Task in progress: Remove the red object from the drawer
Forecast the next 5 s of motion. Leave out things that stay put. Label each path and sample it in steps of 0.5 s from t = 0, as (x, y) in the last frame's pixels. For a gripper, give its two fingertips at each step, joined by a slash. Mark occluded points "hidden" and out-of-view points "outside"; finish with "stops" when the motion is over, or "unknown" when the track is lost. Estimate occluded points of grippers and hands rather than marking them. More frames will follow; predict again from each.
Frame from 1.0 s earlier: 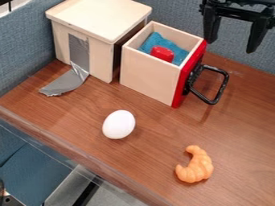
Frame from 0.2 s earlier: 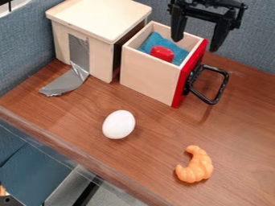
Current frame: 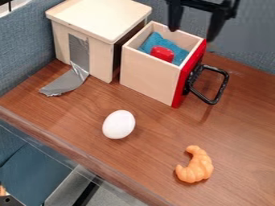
red hexagonal block: (162, 58) (162, 58) (162, 58) (161, 59) (161, 59) (160, 59) (161, 55) (158, 45) (151, 41) (143, 39) (122, 46)
black robot gripper: (173, 31)/(209, 41) (164, 35)/(196, 46) (156, 40)/(185, 51) (152, 46)/(180, 56) (149, 52)/(175, 62) (146, 57)/(171, 65) (147, 54)/(171, 63) (142, 49)/(170, 56) (134, 51)/(164, 56) (126, 50)/(157, 53) (106, 55)/(138, 55)

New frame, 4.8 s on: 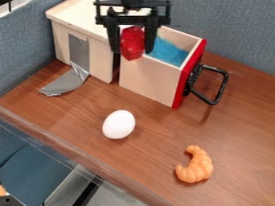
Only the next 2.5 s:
red hexagonal block: (132, 43) (106, 51) (95, 70) (89, 81) (86, 92) (86, 102)
black robot gripper: (116, 53)/(149, 53) (90, 59)/(123, 58) (80, 75)/(112, 75) (76, 84)/(107, 84) (73, 94)/(103, 93) (72, 104)/(103, 103)

